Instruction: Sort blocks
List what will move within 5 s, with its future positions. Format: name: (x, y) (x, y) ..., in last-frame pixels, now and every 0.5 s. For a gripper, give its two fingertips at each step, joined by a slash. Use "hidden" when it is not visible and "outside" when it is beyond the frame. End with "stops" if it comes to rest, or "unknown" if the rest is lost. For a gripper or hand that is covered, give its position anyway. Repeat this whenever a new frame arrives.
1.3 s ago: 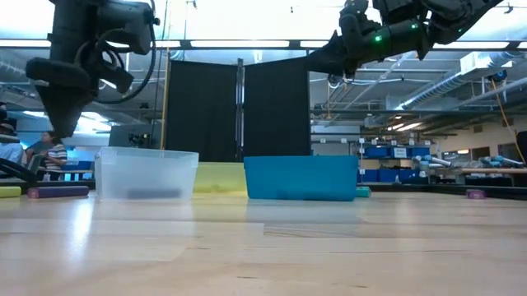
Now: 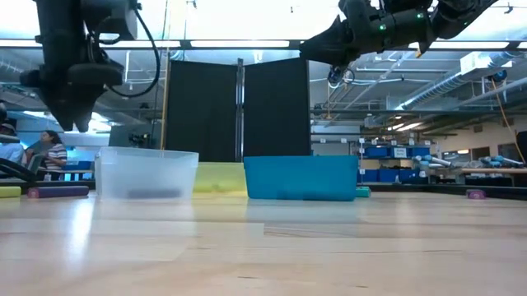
robot's left gripper: (68, 132)/(82, 133) (57, 99)/(75, 98) (108, 103)/(123, 95) (135, 78)/(151, 73) (130, 109)/(147, 103) (99, 139)/(115, 135) (71, 137)/(83, 135) (59, 157)/(65, 158) (52, 167)/(56, 167) (44, 179)/(45, 180) (44, 190)/(48, 194)
robot's right gripper: (299, 48)/(299, 54) (299, 46)/(299, 53) (299, 48)/(299, 54) (297, 38)/(298, 45) (297, 37)/(298, 46) (297, 38)/(299, 46) (297, 38)/(299, 46) (297, 42)/(299, 50) (298, 46)/(299, 53) (298, 42)/(299, 50) (297, 39)/(298, 48)

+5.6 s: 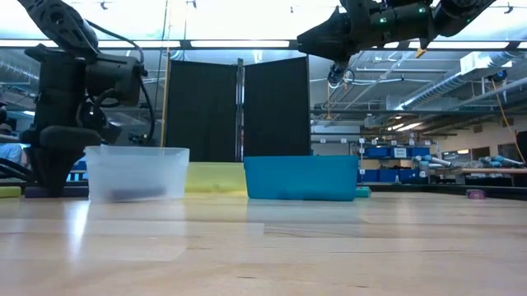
purple block: (56, 192) (57, 172) (57, 153) (73, 155) (98, 172) (123, 188) (133, 195) stops
robot's left gripper: (44, 195)/(50, 199) (44, 196)/(47, 198) (48, 171)/(50, 173) (117, 119)/(120, 117) (141, 132)/(146, 129) (126, 119)/(134, 115) (161, 93)/(172, 90) (201, 67)/(213, 66) (217, 92)/(225, 87) (224, 88)/(228, 81) (224, 91)/(226, 86)
robot's right gripper: (297, 39)/(298, 48) (297, 39)/(298, 48) (297, 39)/(298, 48) (297, 38)/(298, 47) (297, 39)/(298, 48) (297, 40)/(298, 48) (322, 95)/(332, 99) (402, 143)/(419, 142) (436, 168)/(463, 167) (458, 183)/(498, 180) (463, 196)/(496, 198)

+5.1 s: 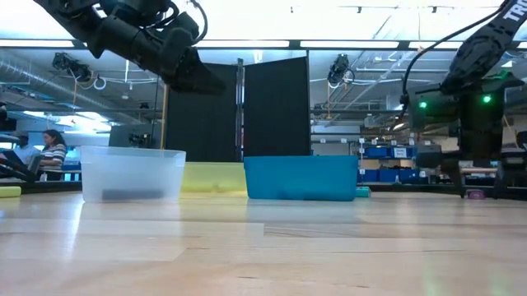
pink-ended block: (476, 194) (476, 194) (454, 177) (381, 122) (300, 73) (222, 66) (157, 86) (132, 150) (127, 185) stops
robot's left gripper: (223, 93)/(225, 87) (223, 93)/(225, 87) (226, 87)/(230, 78) (227, 63)/(233, 50) outside outside outside outside (173, 1)/outside (182, 19)/(189, 4) (182, 26)/(190, 12)
robot's right gripper: (466, 198)/(498, 200) (473, 201)/(490, 201) (454, 184)/(468, 183) (366, 123)/(376, 125) (303, 72)/(309, 77) (217, 62)/(223, 71) (144, 74)/(151, 84) (124, 103)/(136, 118) (157, 62)/(170, 85) (272, 65)/(281, 79) (290, 65)/(298, 77)

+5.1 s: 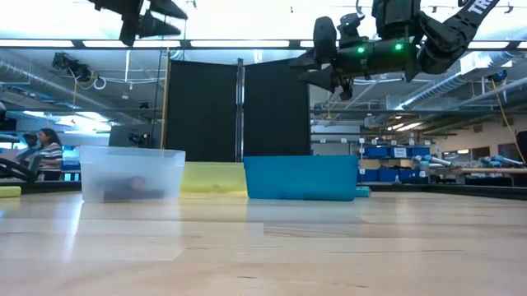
robot's left gripper: (181, 32)/(188, 17) (113, 83)/(125, 73) (36, 114)/(44, 118) (17, 141)/(20, 144) (12, 153)/(18, 157) outside (16, 156)/(16, 156) (28, 159)/(28, 159) (68, 159)/(68, 159) (61, 162)/(62, 162) (56, 134)/(59, 135)
robot's right gripper: (290, 65)/(298, 77) (290, 65)/(298, 77) (289, 64)/(297, 76) (284, 55)/(291, 68) (284, 53)/(290, 67) stops

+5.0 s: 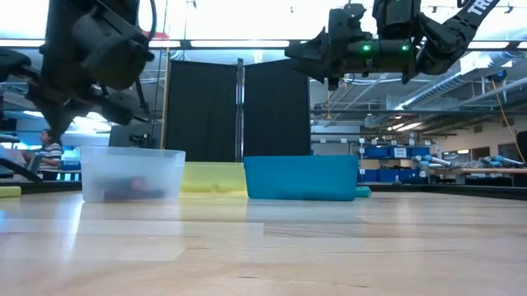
purple block: (133, 195) (133, 195) (133, 195) (133, 194) (131, 193) (114, 195) stops
pink-ended block: (127, 185) (127, 185) (127, 185) (126, 185) (124, 183) (105, 185) (100, 185) stops
clear plastic bin: (132, 174) (132, 174) (132, 174) (130, 174) (127, 173) (113, 173) stops
robot's left gripper: (56, 134)/(59, 135) (58, 125)/(58, 125) (21, 135)/(21, 135) (8, 147)/(8, 147) (9, 162)/(9, 162) (14, 171)/(14, 171) (21, 170)/(21, 170) outside outside outside outside
robot's right gripper: (284, 53)/(287, 64) (285, 51)/(288, 64) (283, 46)/(286, 61) (283, 45)/(287, 60) (281, 37)/(285, 54) (281, 37)/(285, 53) (281, 37)/(285, 53) (282, 39)/(286, 54) (282, 42)/(287, 57) (282, 37)/(287, 52) (282, 34)/(287, 50)

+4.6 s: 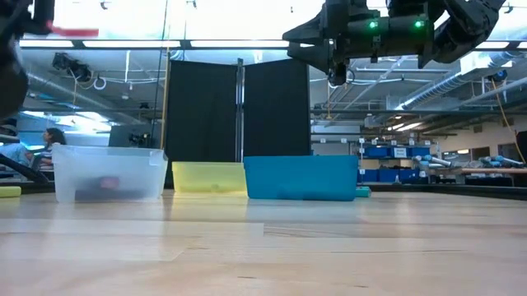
purple block: (110, 195) (111, 195) (113, 195) (114, 195) (123, 194) (132, 193) (138, 193) (155, 193) stops
pink-ended block: (100, 185) (101, 185) (102, 185) (103, 185) (113, 185) (123, 184) (129, 184) (147, 184) stops
clear plastic bin: (110, 173) (111, 174) (113, 174) (114, 174) (124, 175) (134, 176) (140, 176) (154, 177) stops
robot's left gripper: outside outside outside outside outside outside outside (11, 195)/outside (13, 195)/outside (15, 192)/outside (11, 189)/outside

